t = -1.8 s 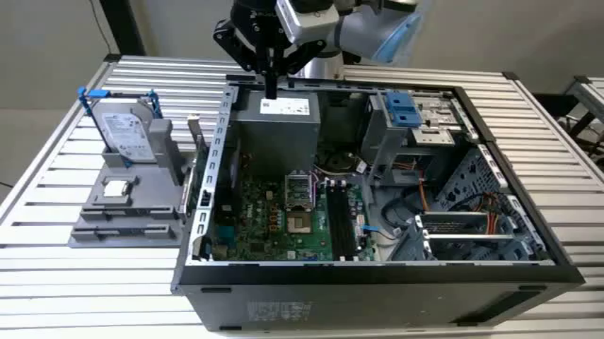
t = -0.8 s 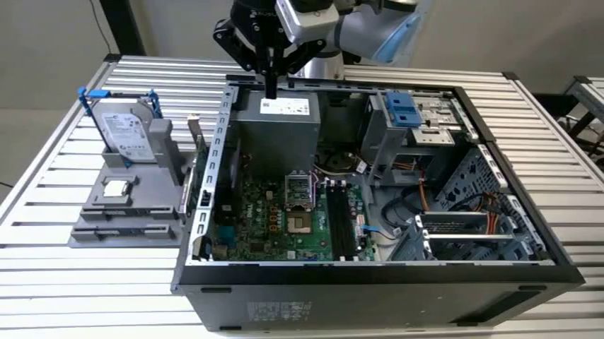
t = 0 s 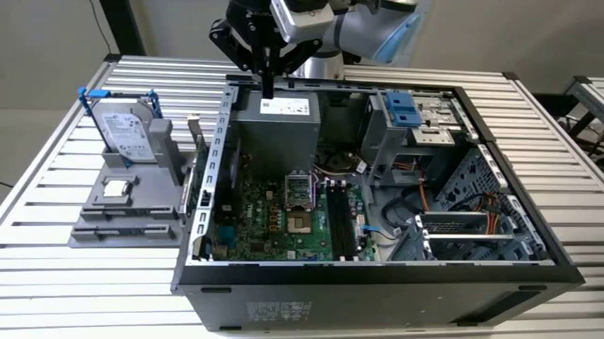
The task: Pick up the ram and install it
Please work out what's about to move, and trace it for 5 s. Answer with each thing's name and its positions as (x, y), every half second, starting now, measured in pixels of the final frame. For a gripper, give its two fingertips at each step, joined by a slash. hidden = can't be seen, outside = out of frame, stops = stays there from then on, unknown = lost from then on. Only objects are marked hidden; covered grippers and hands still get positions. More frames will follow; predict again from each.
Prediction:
gripper: (266, 95)/(266, 95) (257, 94)/(257, 94) (248, 94)/(248, 94) (238, 94)/(238, 94) (231, 94)/(231, 94) (225, 93)/(225, 93) (220, 93)/(220, 93) (212, 93)/(212, 93) (203, 93)/(203, 93) (194, 92)/(194, 92) (183, 92)/(183, 92)

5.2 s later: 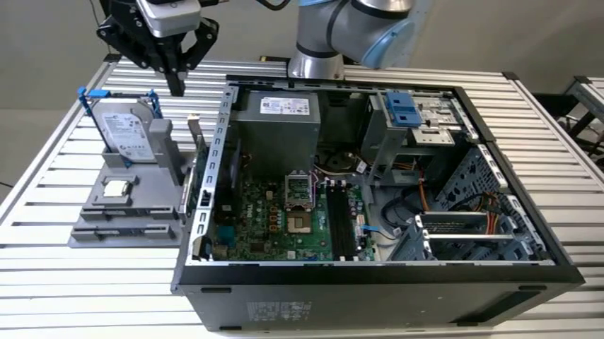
gripper: (179, 92)/(179, 92) (168, 91)/(168, 91) (158, 91)/(158, 91) (148, 91)/(148, 91) (138, 90)/(138, 90) (127, 90)/(127, 90) (117, 90)/(117, 90) (107, 89)/(107, 89) (99, 89)/(99, 89) (91, 89)/(91, 89) (84, 89)/(84, 89)

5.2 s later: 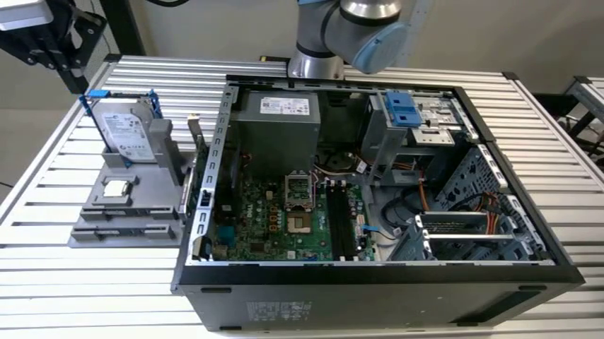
gripper: (82, 89)/(82, 89) (81, 89)/(81, 89) (80, 90)/(80, 90) (76, 96)/(76, 96) (71, 103)/(71, 103) (67, 109)/(67, 109) (63, 116)/(63, 116) (59, 123)/(59, 123) stops

